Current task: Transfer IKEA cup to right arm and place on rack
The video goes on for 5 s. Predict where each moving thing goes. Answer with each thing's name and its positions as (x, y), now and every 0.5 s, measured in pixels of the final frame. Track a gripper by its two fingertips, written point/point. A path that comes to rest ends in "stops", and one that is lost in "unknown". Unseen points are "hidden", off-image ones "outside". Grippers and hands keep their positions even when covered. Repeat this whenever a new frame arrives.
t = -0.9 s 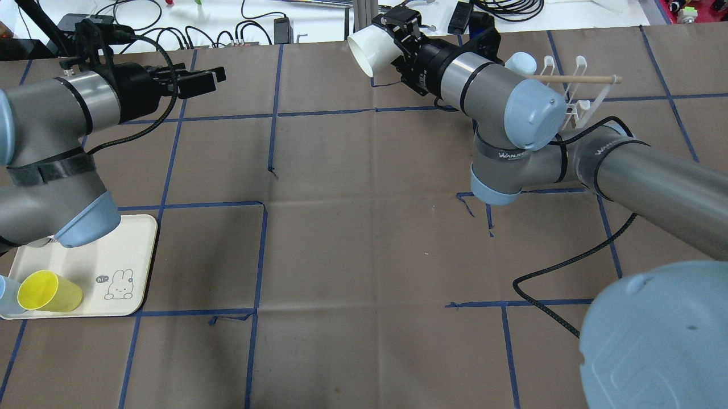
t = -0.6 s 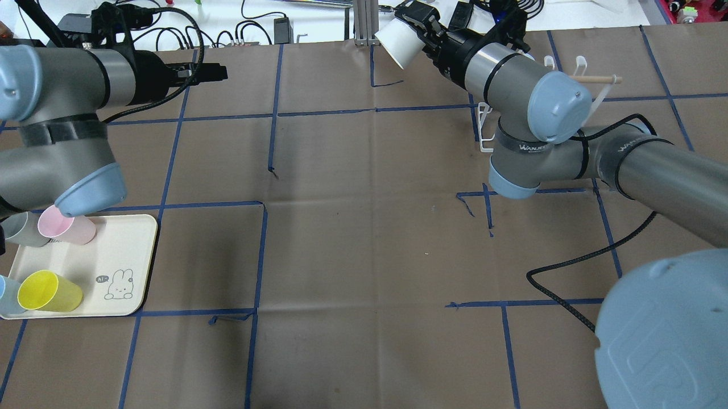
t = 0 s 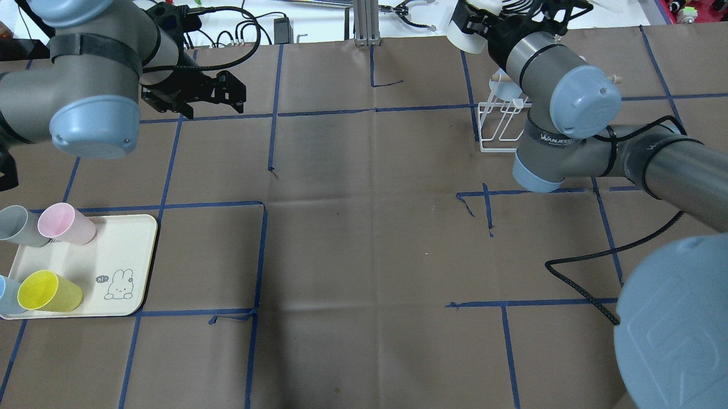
white cup: (468, 30) (539, 20) (559, 22) (578, 24) (592, 29) (588, 40) (582, 53) (572, 77) stops
robot's left gripper: (193, 115)/(239, 109) (174, 135)/(227, 128) (182, 152)/(238, 147) (180, 144)/(235, 141) (176, 137)/(231, 135) (154, 134)/(210, 133) (157, 139)/(213, 137) stops
robot's right gripper: (463, 4)/(492, 12) outside (569, 7)/(605, 5) (575, 19)/(609, 17) (574, 24)/(607, 22) (569, 36)/(602, 35) (569, 38)/(603, 37) (569, 32)/(614, 31) (582, 0)/outside (564, 17)/(613, 16) (542, 60)/(592, 62)

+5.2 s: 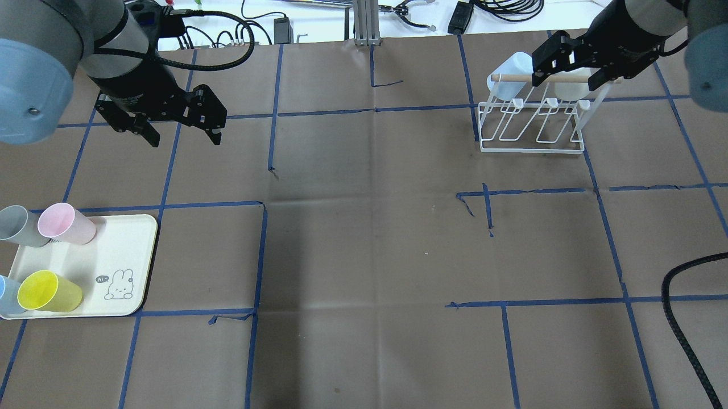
robot's right gripper: (533, 84)/(584, 88) (482, 145)/(537, 141) (502, 156)/(563, 147) (512, 158)/(575, 150) (520, 162)/(582, 156) stops

